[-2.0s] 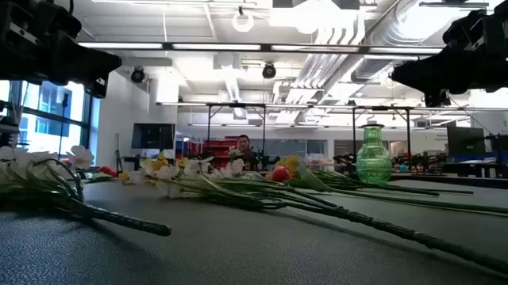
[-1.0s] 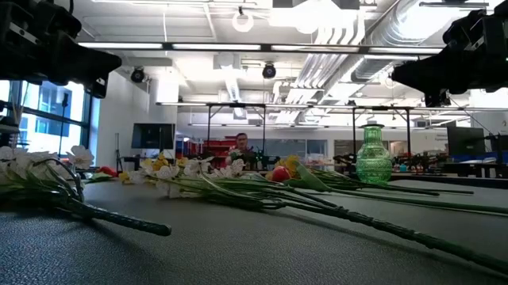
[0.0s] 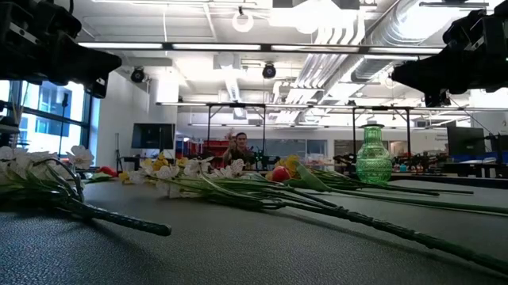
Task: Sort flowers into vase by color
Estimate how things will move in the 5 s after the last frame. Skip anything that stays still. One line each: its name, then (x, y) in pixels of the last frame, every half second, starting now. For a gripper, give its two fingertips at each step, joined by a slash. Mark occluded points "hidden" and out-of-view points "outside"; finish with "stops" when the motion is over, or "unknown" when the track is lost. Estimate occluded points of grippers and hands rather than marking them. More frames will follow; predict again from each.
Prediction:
red tulip: (365, 180) (365, 180) (365, 180) (365, 180) (365, 180) (365, 180) (365, 180) (365, 180) (365, 180) (365, 180) (362, 160)
right gripper: (391, 77)/(395, 72) (391, 77)/(395, 72) (391, 77)/(395, 72) (390, 77)/(394, 71) (389, 76)/(393, 70) (391, 77)/(395, 62) (384, 118)/(382, 111) (377, 153)/(385, 151) (375, 179)/(389, 180) (378, 185)/(387, 184) (372, 162)/(377, 161)

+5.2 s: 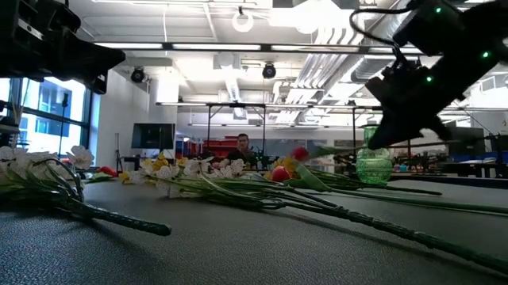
red tulip: (361, 149) (386, 174) (391, 184) (384, 162) (375, 124) (367, 86) (355, 48) (357, 48) (365, 52) (362, 57) (356, 70)
right gripper: (368, 148)/(373, 148) (401, 179)/(408, 179) (385, 179)/(397, 179) (365, 149)/(377, 150) (362, 115)/(371, 116) (360, 80)/(365, 82) (351, 45)/(355, 46) (353, 49)/(360, 49) (358, 57)/(367, 57) (356, 62)/(365, 62) (350, 76)/(360, 74)

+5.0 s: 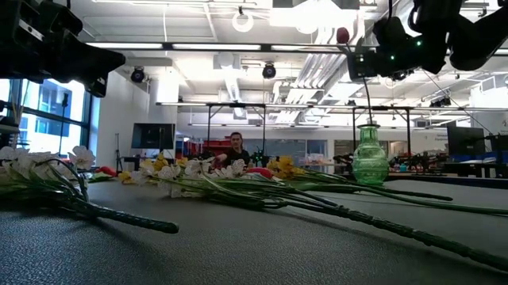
red tulip: (356, 70) (357, 92) (364, 102) (366, 105) (365, 105) hidden hidden hidden hidden hidden (365, 105)
yellow flower bunch: (330, 180) (330, 180) (330, 180) (330, 180) (330, 180) (330, 180) (330, 180) (330, 180) (330, 180) (333, 177) (340, 140)
right gripper: (350, 76)/(360, 74) (351, 86)/(358, 84) (353, 84)/(365, 86) (344, 67)/(361, 69) (303, 63)/(317, 63) (308, 91)/(321, 92) (326, 127)/(340, 128) (333, 155)/(351, 156) (323, 173)/(349, 171) (327, 181)/(348, 180) (344, 153)/(352, 154)

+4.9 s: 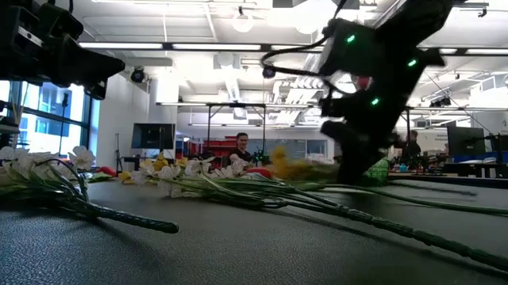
yellow flower bunch: (337, 173) (349, 41) hidden hidden hidden hidden hidden hidden hidden hidden hidden
left gripper: (125, 66)/(122, 63) (125, 66)/(122, 63) (125, 66)/(122, 63) (125, 62)/(123, 59) (125, 61)/(123, 59) (125, 61)/(123, 59) (125, 61)/(123, 59) (125, 60)/(123, 57) (123, 42)/(121, 40) (126, 39)/(124, 36) (130, 46)/(128, 43)
right gripper: (338, 184)/(348, 184) (361, 60)/(367, 63) outside outside outside outside outside outside outside outside outside

